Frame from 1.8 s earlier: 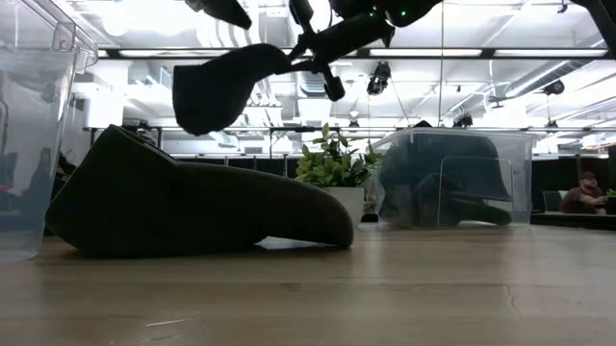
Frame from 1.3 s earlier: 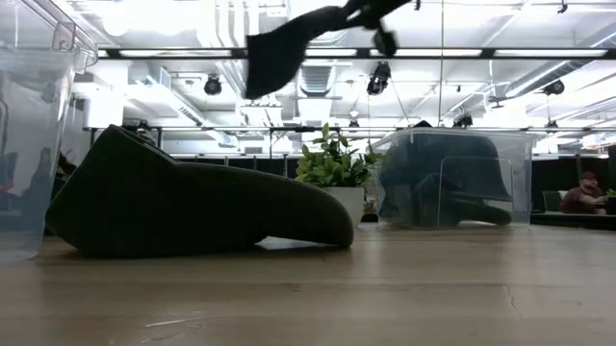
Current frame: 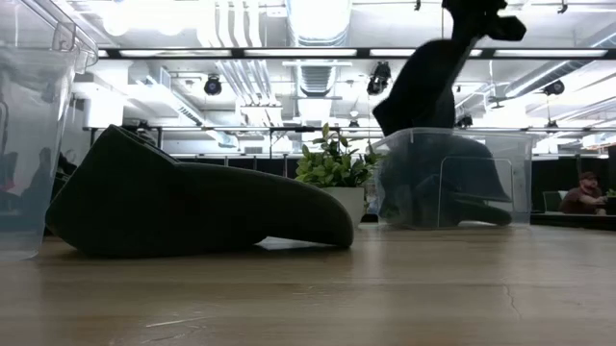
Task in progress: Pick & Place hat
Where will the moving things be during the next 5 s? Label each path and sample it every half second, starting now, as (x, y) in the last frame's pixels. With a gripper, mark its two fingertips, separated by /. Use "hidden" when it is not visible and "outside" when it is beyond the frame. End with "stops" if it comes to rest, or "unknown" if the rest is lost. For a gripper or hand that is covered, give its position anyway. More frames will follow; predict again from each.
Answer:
black baseball cap: (419, 94) (439, 130) (402, 78) (423, 117) (421, 119) (409, 102) (430, 127) (446, 131) (462, 135) (469, 136) (469, 143)
clear plastic bin: (452, 178) (456, 178) (456, 178) (460, 177) (462, 177) (462, 177) (465, 177) (473, 177) (480, 178) stops
robot's right gripper: (450, 58)/(450, 58) (462, 97)/(462, 97) (435, 43)/(435, 43) (457, 84)/(457, 84) (450, 97)/(450, 97) (428, 50)/(428, 50) (461, 118)/(461, 119) (483, 120)/(489, 121) (476, 77)/(490, 80) (462, 104)/(463, 104) (490, 146)/(490, 146)

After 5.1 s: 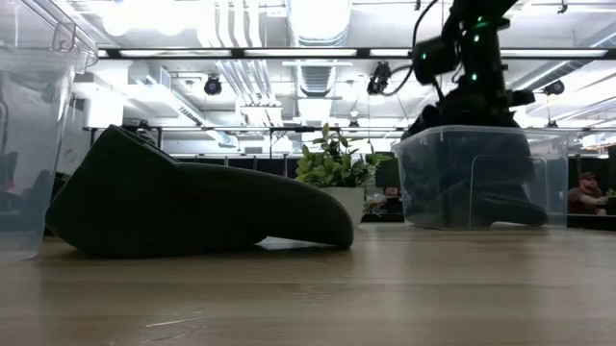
robot's right gripper: (496, 155)/(496, 155) (500, 152)/(500, 152) (450, 83)/(450, 83) (378, 12)/(378, 12) outside/(342, 22) (300, 66)/(315, 96) (274, 170)/(295, 183) (289, 177)/(305, 184) (288, 175)/(302, 187) (297, 190)/(310, 203) (300, 204)/(311, 215)

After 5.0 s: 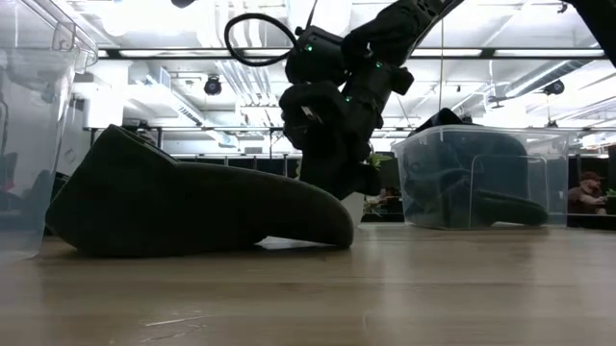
dark green baseball cap: (192, 197) (188, 199) (235, 153) (258, 84) (288, 29) hidden hidden hidden hidden hidden hidden
robot's right gripper: (300, 204)/(311, 215) (303, 191)/(303, 191) (328, 108)/(328, 108) (340, 44)/(340, 44) (357, 11)/(357, 11) outside outside outside outside outside outside

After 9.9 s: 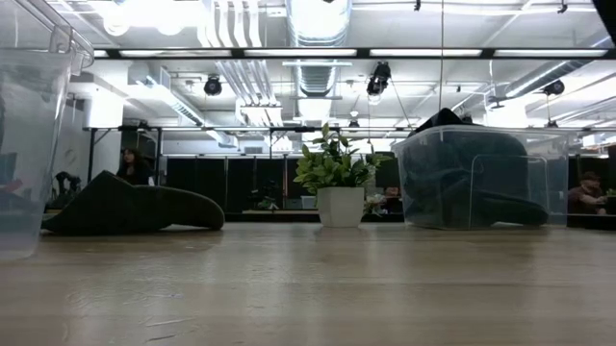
dark green baseball cap: hidden hidden hidden hidden hidden hidden (13, 38) (13, 45) (15, 98) (12, 140) (10, 150)

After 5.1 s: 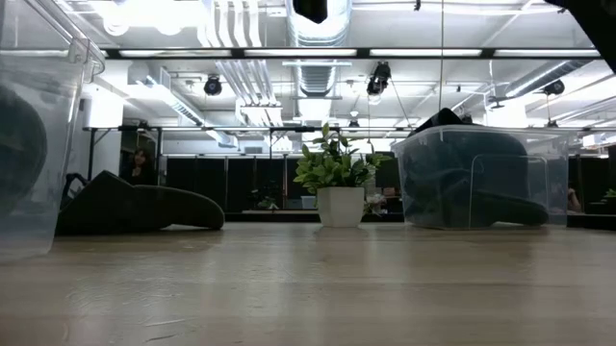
robot's left gripper: outside outside (191, 70)/(191, 59) (191, 136)/(197, 129) (187, 181)/(193, 176) (184, 171)/(190, 168) (200, 156)/(212, 147) (218, 158)/(228, 152) (197, 178)/(207, 178) (204, 169)/(212, 168) (219, 130)/(228, 129)
robot's right gripper: outside outside/(253, 30) outside/(259, 17) outside/(282, 9) outside outside outside outside outside stops

